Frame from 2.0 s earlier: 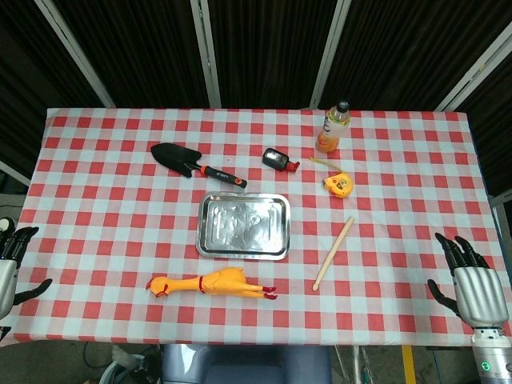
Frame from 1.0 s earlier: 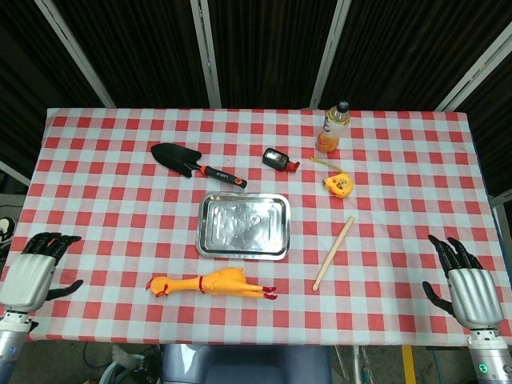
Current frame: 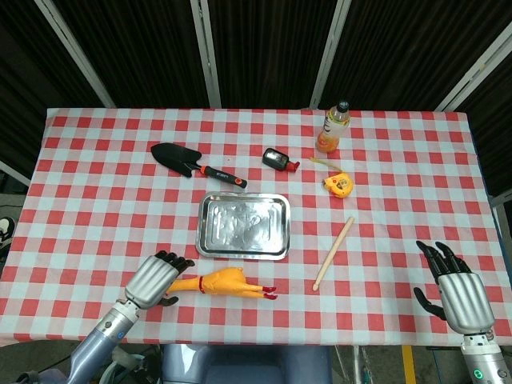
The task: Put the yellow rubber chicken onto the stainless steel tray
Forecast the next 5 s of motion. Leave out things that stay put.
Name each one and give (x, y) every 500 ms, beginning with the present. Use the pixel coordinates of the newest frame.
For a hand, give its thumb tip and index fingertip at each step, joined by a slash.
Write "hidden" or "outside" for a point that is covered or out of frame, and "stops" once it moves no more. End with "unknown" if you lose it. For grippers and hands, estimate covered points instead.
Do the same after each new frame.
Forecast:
yellow rubber chicken: (214, 284) (214, 284) (215, 283) (218, 269) (236, 236) (259, 224) (287, 231) (305, 236) stops
left robot hand: (178, 299)/(194, 264) (192, 299)/(206, 268) (195, 290)/(205, 271) (201, 276)/(210, 258) (216, 241)/(228, 222) (240, 227)/(253, 207) (268, 234)/(281, 214) (286, 239)/(299, 220) (289, 243)/(302, 224) stops
right robot hand: (415, 288)/(417, 242) (418, 290)/(420, 244) (419, 291)/(422, 245) (403, 291)/(403, 246) (364, 282)/(363, 229) (340, 266)/(340, 213) (330, 259)/(331, 208) (325, 258)/(327, 207) (325, 255)/(323, 221) (324, 252)/(322, 224) (325, 255)/(323, 218)

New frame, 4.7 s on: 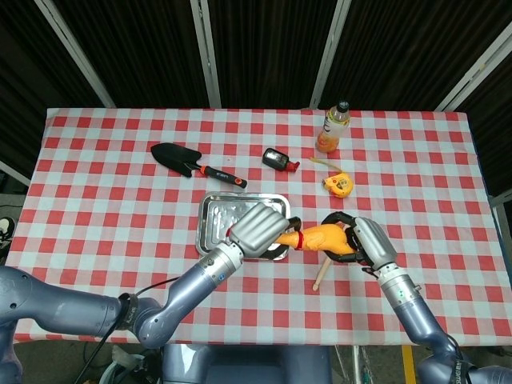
yellow rubber chicken: (306, 238) (306, 237) (306, 239) (306, 242) (305, 243) (305, 241) (307, 241) (309, 244) (309, 245) (306, 246) (295, 243)
left robot hand: (287, 246)/(300, 226) (288, 241)/(297, 223) (289, 240)/(296, 223) (289, 244)/(296, 226) (289, 244)/(296, 228) (288, 241)/(294, 224) (289, 242)/(295, 225) (292, 246)/(298, 230) (292, 248)/(297, 231) (290, 247)/(295, 230) (277, 245)/(281, 227)
right robot hand: (324, 250)/(322, 223) (326, 259)/(324, 214) (326, 260)/(325, 219) (326, 254)/(324, 227) (327, 255)/(324, 229) (329, 262)/(326, 222) (329, 263)/(326, 221) (327, 257)/(324, 231) (329, 257)/(327, 231) (336, 268)/(333, 219) (364, 268)/(365, 206)

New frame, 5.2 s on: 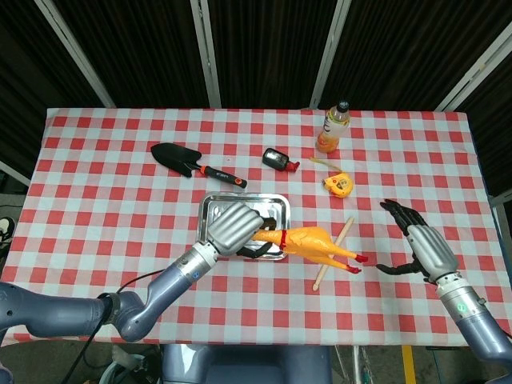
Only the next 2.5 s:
yellow rubber chicken: (291, 242) (262, 227) (246, 220) (246, 225) stops
left robot hand: (271, 243)/(274, 226) (241, 231)/(243, 214) (225, 226)/(226, 210) (228, 233)/(234, 201) (216, 231)/(221, 187) (133, 234)/(125, 184)
right robot hand: (376, 266)/(380, 203) (383, 264)/(390, 202) (386, 263)/(395, 202) (384, 264)/(393, 203) (391, 258)/(404, 197) (425, 263)/(442, 204)

